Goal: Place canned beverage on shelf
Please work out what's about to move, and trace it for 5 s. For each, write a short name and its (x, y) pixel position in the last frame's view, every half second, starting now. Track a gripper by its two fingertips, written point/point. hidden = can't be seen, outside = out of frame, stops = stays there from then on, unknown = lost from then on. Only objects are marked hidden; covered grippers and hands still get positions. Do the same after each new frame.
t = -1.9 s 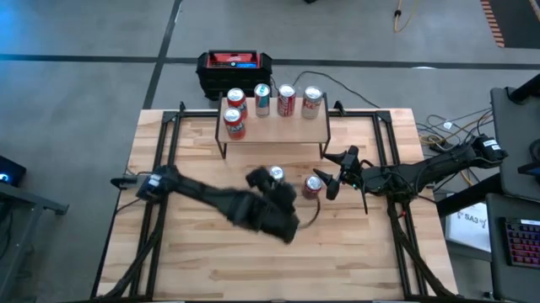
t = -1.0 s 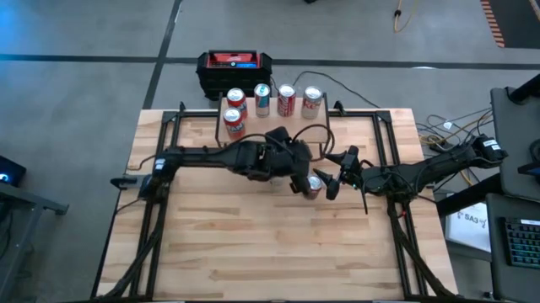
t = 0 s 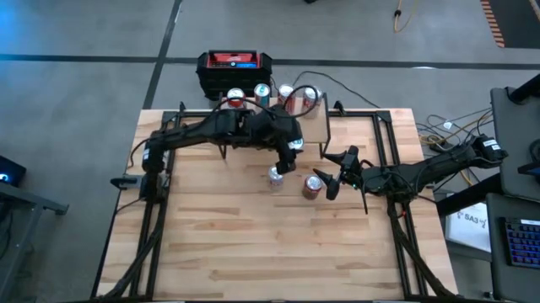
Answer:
slim blue and silver can: (294, 149) (279, 143) (267, 140) (263, 131) (272, 122) (278, 121) (273, 125) (265, 126) (264, 125) stops
robot's left gripper: (298, 134)/(302, 148) (287, 128)/(289, 143) (272, 125)/(272, 141) (263, 116)/(265, 130) (273, 107)/(278, 118) (280, 107)/(285, 117) (276, 111)/(281, 120) (266, 111)/(271, 121) stops

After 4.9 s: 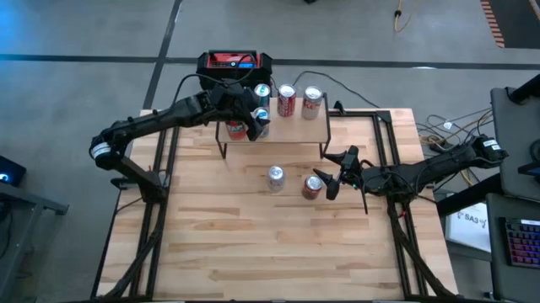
robot's left gripper: (263, 110)/(269, 120) (264, 109)/(269, 119) (263, 108)/(269, 119) (262, 107)/(269, 117) (263, 106)/(270, 118) (262, 105)/(269, 117) (263, 105)/(270, 118) (284, 151)/(288, 168) (299, 181)/(302, 199) (295, 198)/(299, 215) (286, 197)/(289, 214)

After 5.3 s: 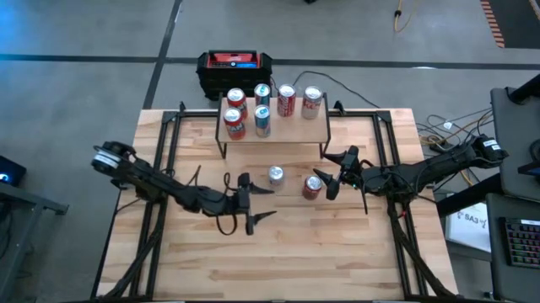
robot's left gripper: (276, 193)/(278, 211) (262, 178)/(265, 194) (263, 172)/(267, 188) (264, 174)/(269, 189) (264, 175)/(269, 189) (266, 174)/(270, 189) (270, 175)/(275, 189) (267, 181)/(272, 195) (234, 165)/(239, 178) (213, 142)/(223, 152) (198, 134)/(210, 142)

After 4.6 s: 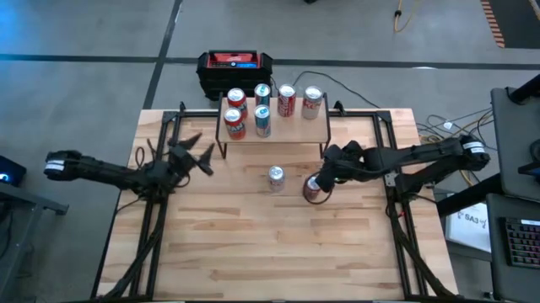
robot's left gripper: (205, 136)/(216, 144) (208, 144)/(218, 154) (224, 174)/(226, 187) (225, 175)/(226, 188) (225, 175)/(226, 189) (223, 171)/(224, 185) (216, 165)/(216, 178) (215, 163)/(215, 177) (217, 164)/(217, 178) stops
robot's right gripper: (319, 169)/(330, 158) (313, 168)/(323, 155) (325, 176)/(334, 164) (324, 177)/(331, 163) (320, 180)/(325, 165) (319, 181)/(324, 166) (314, 180)/(319, 166) (307, 182)/(313, 169) (309, 185)/(317, 173) (311, 189)/(321, 173) (310, 192)/(319, 175)

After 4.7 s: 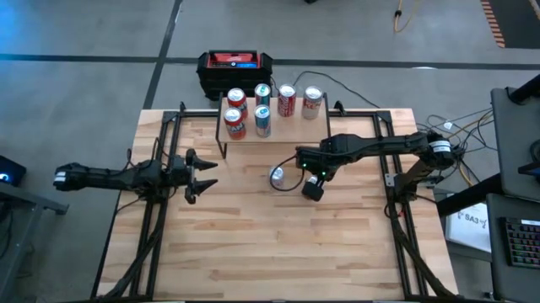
robot's right gripper: (310, 191)/(319, 174) (310, 192)/(319, 175) (305, 191)/(314, 173) (304, 192)/(313, 175) (300, 192)/(308, 175) (298, 192)/(307, 175) (298, 192)/(306, 175) (300, 192)/(308, 175) (305, 191)/(311, 178) (303, 185)/(313, 176) (306, 177)/(320, 174)

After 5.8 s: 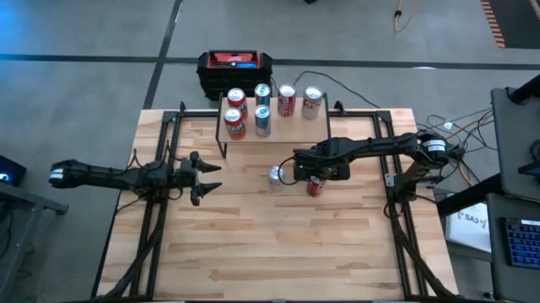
dark red soda can: (316, 185) (315, 185) (315, 184) (314, 184) hidden hidden hidden hidden hidden (311, 164) hidden
robot's right gripper: (307, 178)/(322, 178) (306, 181)/(323, 178) (305, 186)/(323, 179) (309, 187)/(326, 177) (307, 193)/(324, 181) (303, 189)/(320, 177) (304, 187)/(316, 178) (303, 186)/(316, 180) (306, 180)/(319, 175) (313, 156)/(326, 148) (301, 136)/(315, 128)

